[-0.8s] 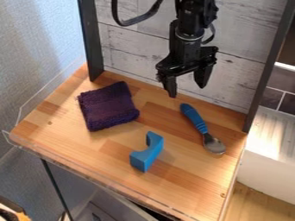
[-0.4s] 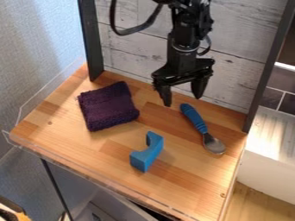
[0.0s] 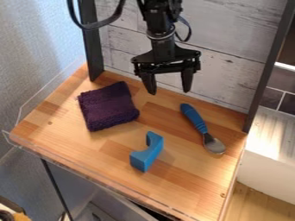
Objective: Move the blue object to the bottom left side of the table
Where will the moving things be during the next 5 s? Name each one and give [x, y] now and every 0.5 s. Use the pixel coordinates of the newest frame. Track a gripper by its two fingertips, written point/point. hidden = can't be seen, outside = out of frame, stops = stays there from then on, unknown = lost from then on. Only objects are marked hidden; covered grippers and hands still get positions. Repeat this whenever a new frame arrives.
blue arch block: [148, 152] [148, 152] [148, 152] [148, 152] [148, 152] [147, 151] [147, 148] [152, 135] [142, 124] [107, 117] [72, 111]
black robot gripper: [153, 94]/[186, 92] [152, 110]/[184, 118] [142, 129]/[173, 142] [131, 146]/[161, 158] [132, 150]/[157, 161] [137, 152]/[154, 161] [142, 152]/[156, 158] [149, 140]/[164, 142] [140, 128]/[155, 123] [105, 121]/[119, 115] [70, 115]/[84, 107]

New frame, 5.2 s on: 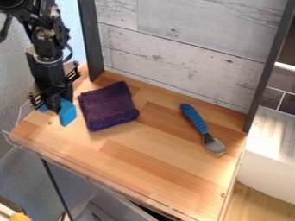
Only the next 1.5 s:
blue arch block: [58, 108] [51, 111] [50, 113] [51, 115]
black robot gripper: [56, 112]/[70, 103] [50, 116]/[63, 107] [48, 121]/[63, 110] [47, 126]/[65, 113]

